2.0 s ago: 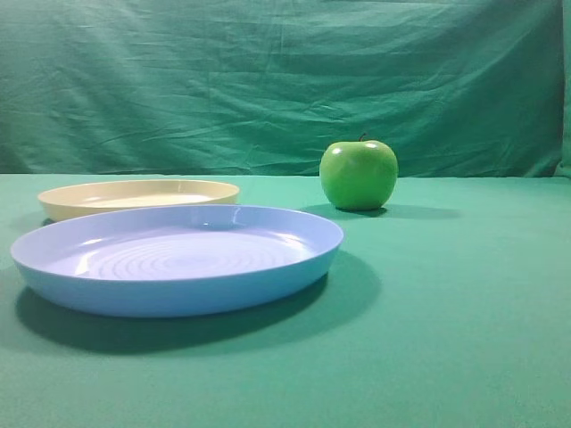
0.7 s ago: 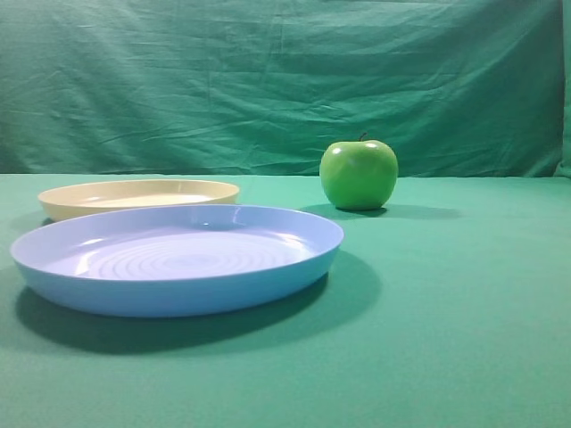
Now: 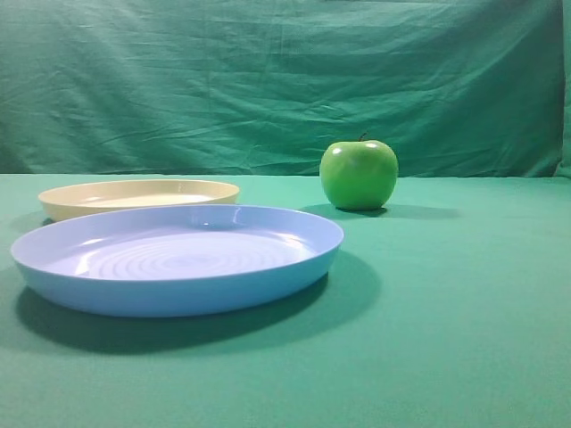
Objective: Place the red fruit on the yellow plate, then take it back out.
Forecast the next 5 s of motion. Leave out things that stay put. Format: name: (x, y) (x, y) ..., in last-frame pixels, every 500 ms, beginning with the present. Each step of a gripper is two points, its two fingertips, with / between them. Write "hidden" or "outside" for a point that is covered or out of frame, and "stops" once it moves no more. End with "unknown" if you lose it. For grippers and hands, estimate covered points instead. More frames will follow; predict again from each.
red and cream peach-like fruit: hidden hidden hidden hidden hidden hidden (539, 72) (361, 9) (271, 63) (198, 135) (156, 174)
black robot gripper: outside outside outside outside (567, 228)/(569, 218) outside (503, 103)/(566, 89) outside outside outside (131, 185)/(183, 171)

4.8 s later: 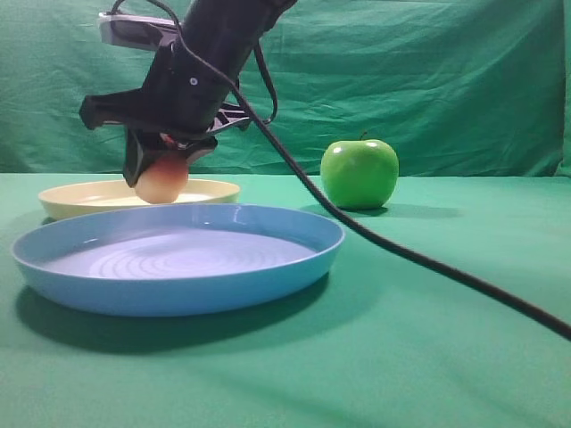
red and cream peach-like fruit: (161, 172) (152, 177) (143, 182) stops

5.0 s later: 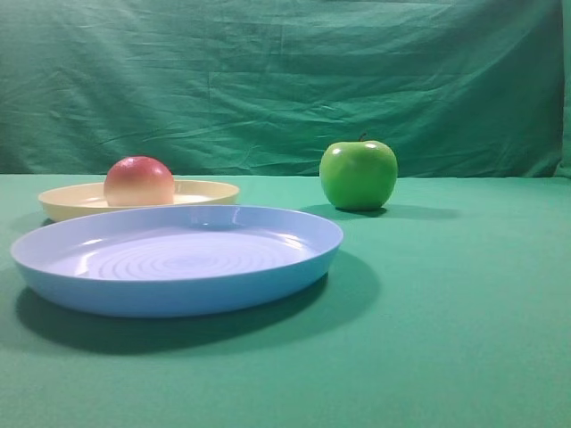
red and cream peach-like fruit: (139, 184) (139, 184) (139, 184) (139, 184) (139, 184) (139, 184) (139, 184) (139, 184) (139, 184) (143, 156) hidden
black robot gripper: outside outside outside outside outside outside (180, 45)/(259, 0) (138, 115)/(222, 86) (93, 191)/(183, 180) (115, 176)/(175, 162) outside

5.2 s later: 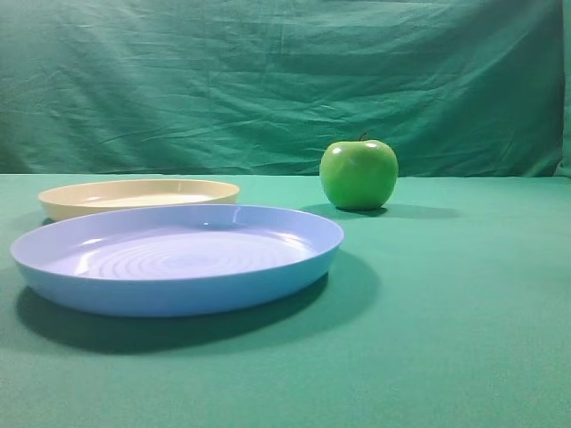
red and cream peach-like fruit: hidden hidden hidden (544, 168) (547, 206) (553, 224) stops
black robot gripper: outside outside outside (535, 207)/(567, 192) (530, 201)/(568, 188) (546, 150)/(569, 138) outside outside outside outside outside

